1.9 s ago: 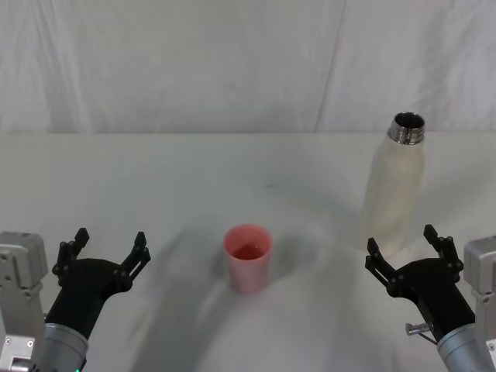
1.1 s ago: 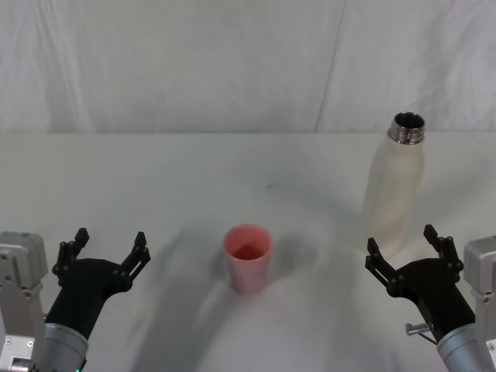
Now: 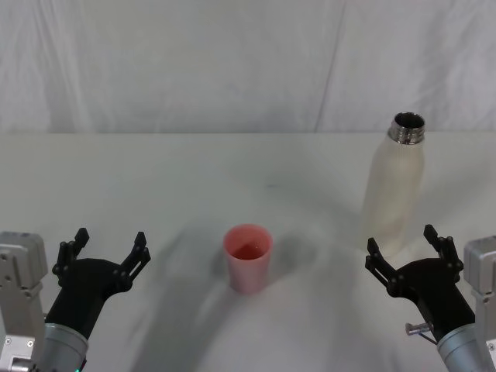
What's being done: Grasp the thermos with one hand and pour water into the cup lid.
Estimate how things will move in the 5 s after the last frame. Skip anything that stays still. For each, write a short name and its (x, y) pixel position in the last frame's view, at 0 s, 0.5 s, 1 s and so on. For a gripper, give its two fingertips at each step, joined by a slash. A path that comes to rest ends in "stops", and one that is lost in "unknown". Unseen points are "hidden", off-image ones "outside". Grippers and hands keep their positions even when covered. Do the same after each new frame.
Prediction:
robot's right gripper: (371, 236)/(425, 226) (371, 236)/(425, 226) (371, 236)/(425, 226) (371, 236)/(425, 226) (371, 236)/(425, 226) (371, 237)/(424, 226) (372, 231)/(423, 222) (370, 218)/(419, 209) (369, 213)/(416, 204) (369, 209)/(416, 202) (367, 207)/(413, 200)

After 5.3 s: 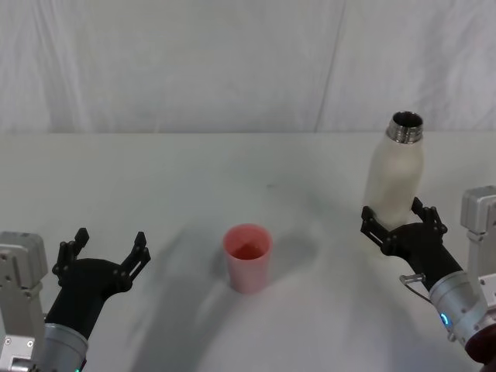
cream thermos bottle: (393, 187) (393, 187) (394, 187) (395, 187) (395, 187) (394, 185) (389, 183) (384, 182) (383, 182) (377, 192) (369, 204)
robot's right gripper: (365, 205)/(410, 198) (361, 205)/(405, 198) (360, 204)/(404, 197) (362, 204)/(403, 197) (362, 204)/(403, 197) (362, 204)/(404, 196) (364, 203)/(407, 187) (365, 202)/(408, 176) (374, 202)/(416, 171) (376, 213)/(412, 178) (369, 222)/(399, 184)

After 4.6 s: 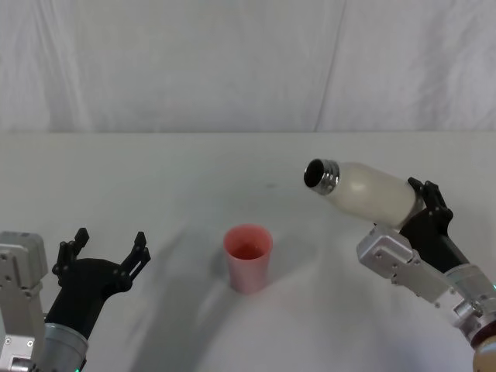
cream thermos bottle: (375, 195) (367, 207) (365, 208) (362, 208) (359, 204) (354, 202) (349, 200) (344, 199) stops
robot's right gripper: (376, 214)/(410, 179) (368, 224)/(396, 186) (369, 227)/(390, 187) (370, 222)/(389, 181) (367, 216)/(384, 175) (365, 213)/(381, 171) (358, 209)/(374, 168) (352, 210)/(366, 168) (351, 211)/(363, 170) (352, 209)/(363, 168) (352, 206)/(363, 165)

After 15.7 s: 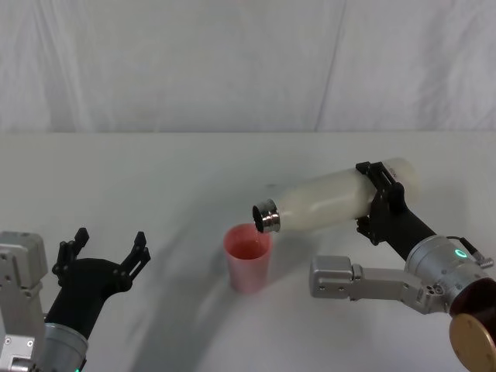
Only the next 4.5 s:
cream thermos bottle: (338, 198) (337, 198) (337, 198) (337, 199) (337, 201) (337, 200) (337, 196) (336, 193) (336, 189) (340, 179)
robot's right gripper: (351, 206)/(359, 164) (350, 206)/(359, 165) (350, 206)/(358, 165) (350, 207)/(359, 166) (350, 208)/(359, 167) (351, 208)/(359, 166) (350, 207)/(358, 165) (348, 206)/(359, 164) (345, 201)/(362, 158) (342, 197)/(369, 155)

